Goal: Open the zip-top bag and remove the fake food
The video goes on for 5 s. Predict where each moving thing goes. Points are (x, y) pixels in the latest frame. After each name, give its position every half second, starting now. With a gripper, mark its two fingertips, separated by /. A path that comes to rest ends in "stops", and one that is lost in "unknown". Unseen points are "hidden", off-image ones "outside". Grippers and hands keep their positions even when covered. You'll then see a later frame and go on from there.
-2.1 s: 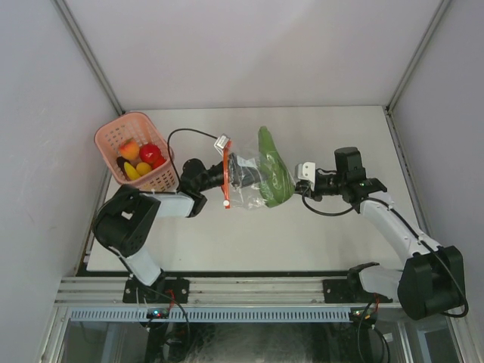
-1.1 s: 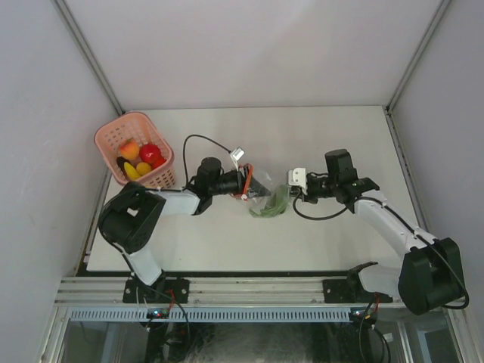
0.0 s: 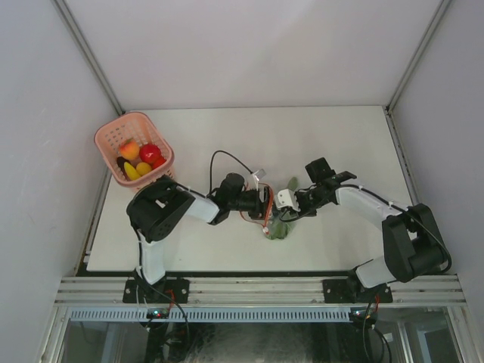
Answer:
clear zip-top bag with orange zipper: (275, 209) (275, 209) (275, 208) (276, 207) (277, 208) (278, 208) (277, 208) (271, 205) (258, 199) stops
green fake leafy vegetable: (284, 212) (286, 210) (287, 209) (288, 209) (287, 209) (287, 209) (287, 209) (280, 206) (265, 202) (256, 205) (247, 209)
robot's left gripper: (276, 218)/(285, 217) (283, 218)/(287, 218) (272, 215)/(279, 215) (274, 219)/(281, 219) (278, 222)/(286, 223) (277, 222)/(286, 225) (276, 223)/(284, 226) (269, 222)/(269, 222) (254, 208)/(254, 208) (244, 209)/(244, 209) (238, 212)/(238, 212)
robot's right gripper: (289, 216)/(289, 216) (292, 218)/(292, 218) (298, 211)/(298, 211) (296, 212)/(296, 212) (296, 213)/(296, 213) (296, 213)/(296, 213) (296, 212)/(296, 212) (297, 210)/(296, 210) (296, 200)/(296, 200) (302, 197)/(302, 197) (304, 192)/(304, 192)

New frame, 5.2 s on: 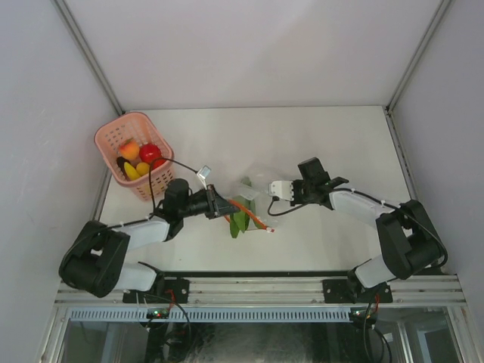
clear zip-top bag with orange zipper: (256, 198) (255, 202) (255, 203) (259, 199) (260, 197) (264, 200) (272, 195) (286, 180) (287, 185) stops
green fake leafy vegetable: (244, 210) (237, 212) (235, 213) (237, 210) (237, 210) (239, 212) (238, 214) (227, 208) (194, 172) (153, 151) (141, 145)
robot's left gripper: (239, 209)/(239, 209) (224, 226)/(234, 225) (219, 223)/(238, 225) (226, 214)/(245, 217) (235, 215)/(235, 215) (237, 217)/(237, 217) (234, 216)/(234, 216) (224, 218)/(224, 218) (188, 178)/(188, 178) (154, 156)/(154, 156) (143, 152)/(143, 152)
robot's right gripper: (300, 193)/(300, 193) (295, 199)/(295, 196) (289, 205)/(289, 196) (288, 201)/(289, 192) (287, 189)/(294, 172) (279, 191)/(289, 184) (293, 176)/(293, 176) (312, 165)/(312, 165) (306, 169)/(312, 167) (307, 159)/(318, 153) (302, 161)/(312, 153)

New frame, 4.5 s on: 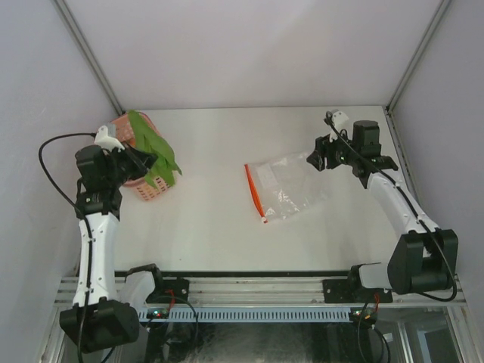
green fake leafy vegetable: (152, 150) (141, 145) (138, 148) (136, 151) (137, 154) stops
robot's left gripper: (155, 156)/(155, 156) (143, 152)/(143, 152) (137, 154)/(137, 154) (131, 158)/(131, 158) (131, 159)/(131, 159) (125, 161)/(150, 161) (112, 139)/(142, 135) (141, 125)/(167, 120) (148, 134)/(170, 137) (140, 117)/(163, 121) (115, 115)/(148, 121)
robot's right gripper: (307, 159)/(318, 154) (303, 161)/(312, 153) (302, 163)/(310, 154) (299, 165)/(307, 156) (299, 165)/(307, 157) (300, 165)/(309, 156) (302, 164)/(310, 156) (316, 160)/(326, 149) (346, 134)/(374, 112) (360, 119)/(395, 96) (362, 109)/(397, 89)

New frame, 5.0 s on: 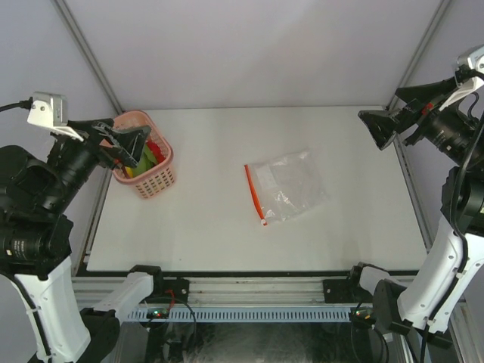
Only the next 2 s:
robot's left gripper: (115, 117)/(149, 123) (119, 125)/(152, 131) (121, 123)/(154, 128) (125, 125)/(157, 131) (130, 127)/(160, 134)

